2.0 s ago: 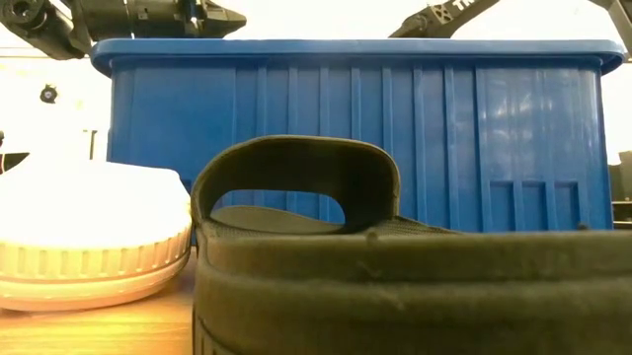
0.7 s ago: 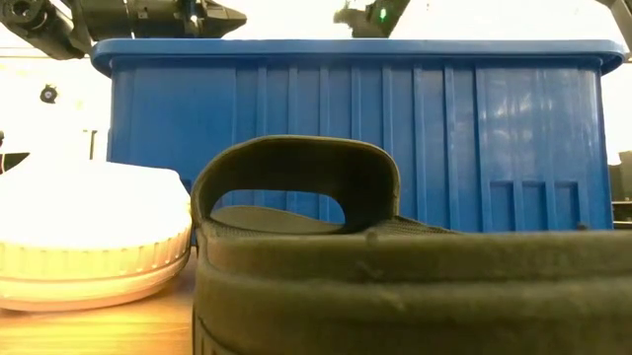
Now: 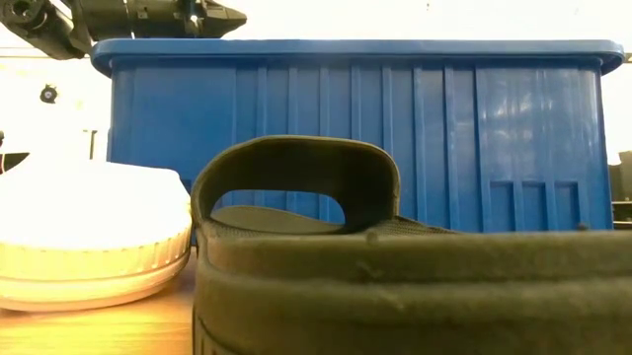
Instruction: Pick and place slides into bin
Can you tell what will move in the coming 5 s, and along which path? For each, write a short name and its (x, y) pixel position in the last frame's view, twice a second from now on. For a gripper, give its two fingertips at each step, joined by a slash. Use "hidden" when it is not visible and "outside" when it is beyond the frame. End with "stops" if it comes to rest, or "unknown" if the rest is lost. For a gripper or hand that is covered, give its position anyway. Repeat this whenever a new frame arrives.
black slide sandal: (393, 264) (393, 264) (393, 264) (393, 264) (393, 264) (393, 264) (393, 264) (393, 264) (408, 260) (408, 262) (413, 259)
left gripper: (247, 19)/(245, 16) (247, 19)/(245, 16) (249, 24)/(247, 21) (256, 39)/(254, 36) (253, 48)/(250, 45) stops
right gripper: outside outside outside outside outside (367, 38)/(377, 42) (352, 110)/(378, 118) (307, 131)/(324, 164) (297, 144)/(319, 167) (299, 145)/(317, 164) (301, 144)/(315, 162)

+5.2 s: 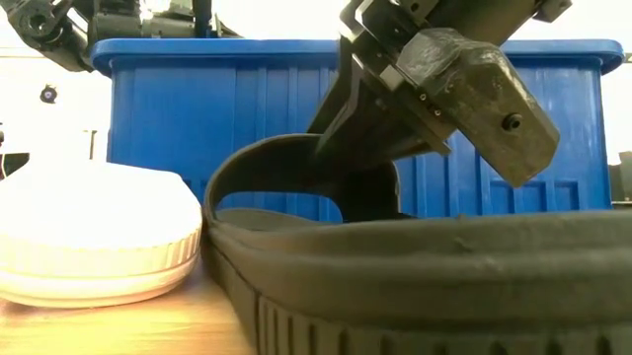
black slide sandal: (415, 257) (425, 243) (425, 225) (402, 118) (356, 84) (308, 53) (294, 25) (314, 9) (329, 3) hidden (361, 12)
right gripper: (302, 144)/(315, 161) (306, 139)/(313, 153) (307, 138)/(312, 151) (304, 98)/(311, 109) (299, 41)/(306, 52) outside outside outside outside outside outside

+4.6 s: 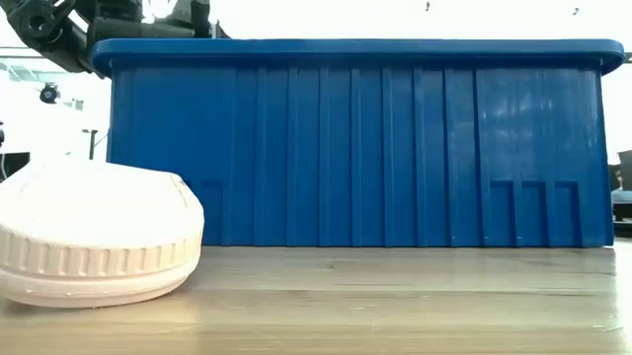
black slide sandal: hidden (361, 12) (369, 21) (376, 30) (380, 35) hidden hidden hidden hidden hidden hidden
left gripper: (249, 54)/(246, 51) (256, 33)/(254, 28) outside outside outside outside outside outside outside outside outside
right gripper: outside outside outside outside (389, 70)/(398, 72) (389, 99)/(398, 101) (387, 110)/(397, 113) (381, 110)/(394, 113) (374, 110)/(391, 113) (371, 117)/(391, 120) (371, 120)/(391, 123)

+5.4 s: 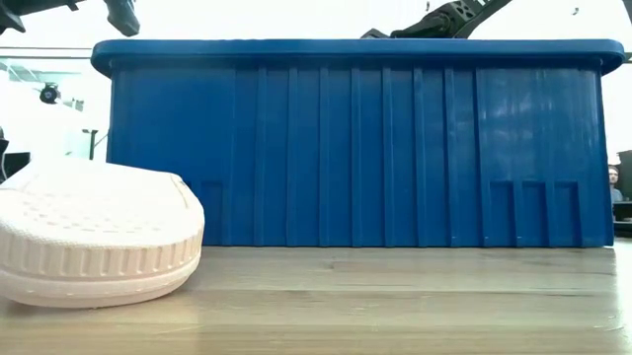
right gripper: (371, 120)/(391, 123) (373, 123)/(393, 126) (370, 113)/(390, 116) (369, 109)/(389, 112) (366, 101)/(386, 104) (354, 79)/(374, 82) (344, 36)/(358, 38) (353, 10)/(358, 9) outside outside outside

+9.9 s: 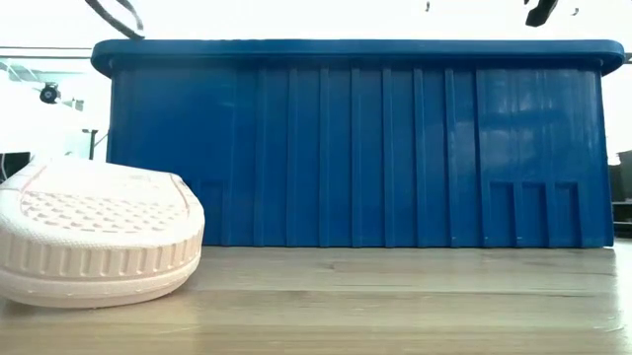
pale pink slide sandal: (98, 233) (98, 233) (98, 233) (98, 233) (125, 230) (136, 229) stops
pale pink slide sandal: hidden hidden hidden hidden (5, 17) (80, 19) (180, 22) hidden hidden hidden (278, 24)

